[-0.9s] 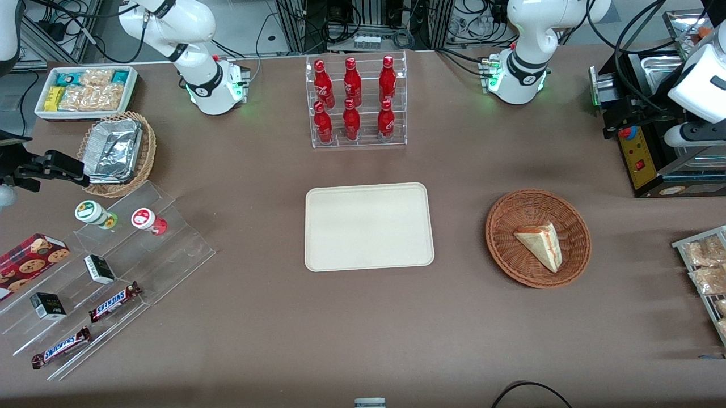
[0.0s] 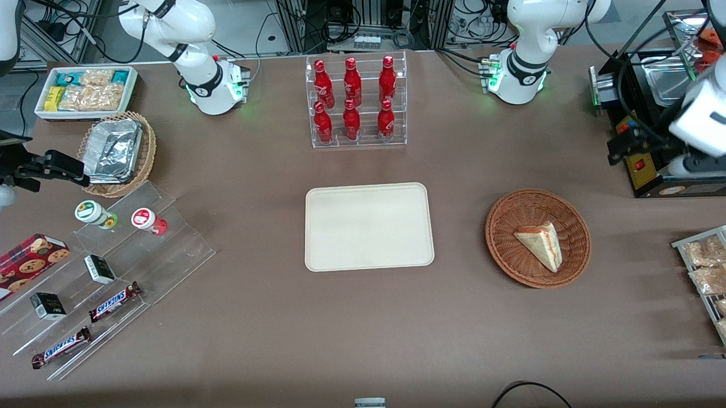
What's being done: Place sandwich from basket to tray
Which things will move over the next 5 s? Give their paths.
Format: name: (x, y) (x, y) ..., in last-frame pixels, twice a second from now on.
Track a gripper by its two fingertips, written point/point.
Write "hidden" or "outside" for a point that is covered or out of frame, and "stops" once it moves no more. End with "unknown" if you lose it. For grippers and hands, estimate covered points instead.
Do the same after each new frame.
gripper: (612, 163)/(661, 159) (607, 202)/(652, 196) (586, 225)/(623, 213) (569, 231)/(599, 216) (556, 237)/(582, 221) (547, 240)/(572, 224) (537, 242)/(562, 226) (533, 241)/(557, 225) (533, 240)/(550, 229) (544, 235)/(551, 230) (545, 217)/(551, 214)

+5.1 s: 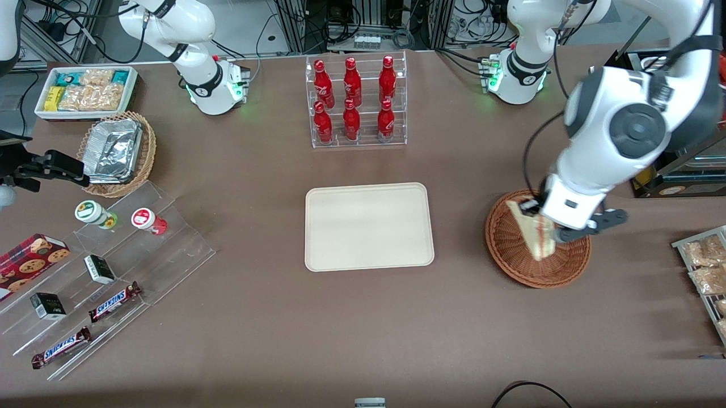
triangular sandwich: (533, 228) (463, 220) (402, 220) (377, 223) (369, 224) stops
gripper: (533, 213)/(539, 211) (457, 197)/(463, 196) (397, 198)/(403, 198) (376, 204)/(381, 204) (366, 207)/(371, 207) (368, 211)/(373, 211) (355, 214)/(381, 212) (392, 215)/(428, 205) (488, 192)/(529, 181) (553, 167)/(599, 161) (584, 147)/(634, 144)

